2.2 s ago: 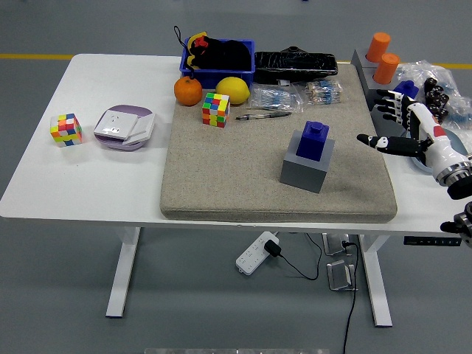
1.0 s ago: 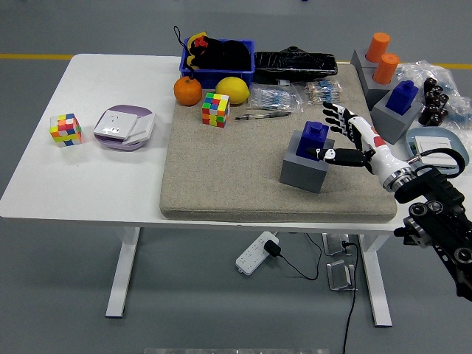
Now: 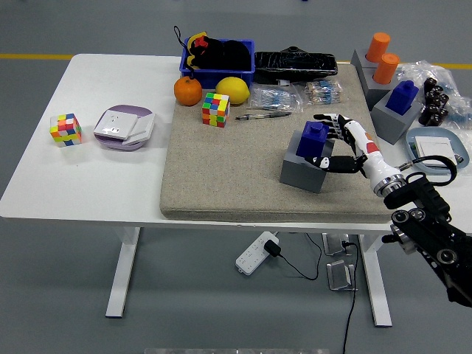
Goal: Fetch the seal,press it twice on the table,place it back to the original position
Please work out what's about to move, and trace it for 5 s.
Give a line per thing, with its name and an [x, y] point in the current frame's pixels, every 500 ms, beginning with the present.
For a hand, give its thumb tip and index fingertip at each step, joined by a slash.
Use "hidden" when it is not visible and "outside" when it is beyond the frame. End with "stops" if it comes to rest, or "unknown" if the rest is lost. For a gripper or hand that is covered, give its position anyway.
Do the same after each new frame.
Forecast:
blue block seal: [312, 142] [312, 142] [315, 132] [352, 123] [374, 140] [372, 171] [374, 142] [337, 119] [319, 126] [311, 138] [312, 139]
five-fingered robot hand: [305, 159]/[314, 117] [311, 152]/[316, 119] [313, 142]/[319, 109] [350, 132]/[359, 99] [372, 149]/[383, 118] [369, 178]/[381, 151] [371, 150]/[384, 121] [335, 130]/[345, 96] [317, 136]/[326, 102] [309, 146]/[316, 113] [310, 149]/[316, 116]

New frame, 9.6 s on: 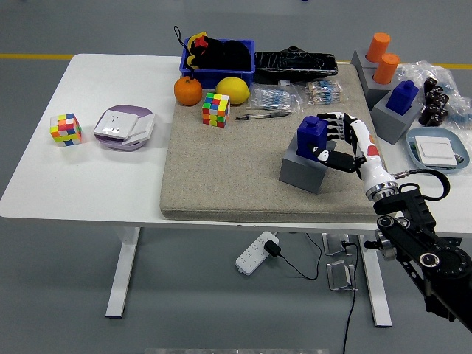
blue block seal: [312, 138] [316, 139] [310, 139] [311, 139] [312, 138] [313, 130] [319, 131] [320, 132] [313, 135] stops
five-fingered robot hand: [309, 145]/[318, 116] [313, 145]/[322, 117] [307, 146]/[315, 117] [308, 146]/[317, 116] [309, 144]/[319, 115] [310, 137]/[321, 108] [316, 137]/[329, 109] [316, 138]/[330, 111] [310, 141]/[323, 113] stops

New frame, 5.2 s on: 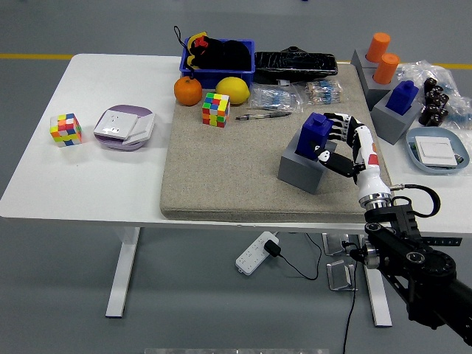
five-fingered robot hand: [311, 142]/[324, 115] [311, 145]/[324, 117] [309, 146]/[323, 119] [306, 149]/[319, 120] [299, 156]/[319, 117] [299, 150]/[317, 115] [316, 137]/[335, 101] [361, 129]/[383, 93] [390, 140]/[414, 100] [411, 156]/[430, 114] [423, 154]/[445, 121]

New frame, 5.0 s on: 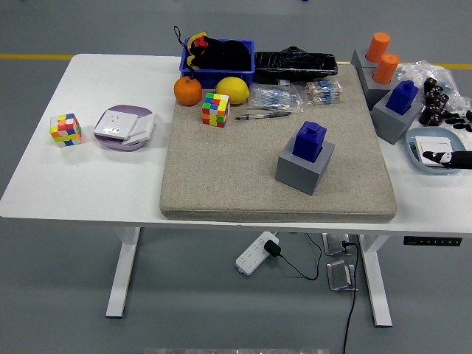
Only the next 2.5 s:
five-fingered robot hand: [423, 154]/[445, 121] [427, 149]/[446, 111] [427, 145]/[445, 108] [427, 145]/[445, 108] [427, 142]/[444, 106] [428, 139]/[445, 104]

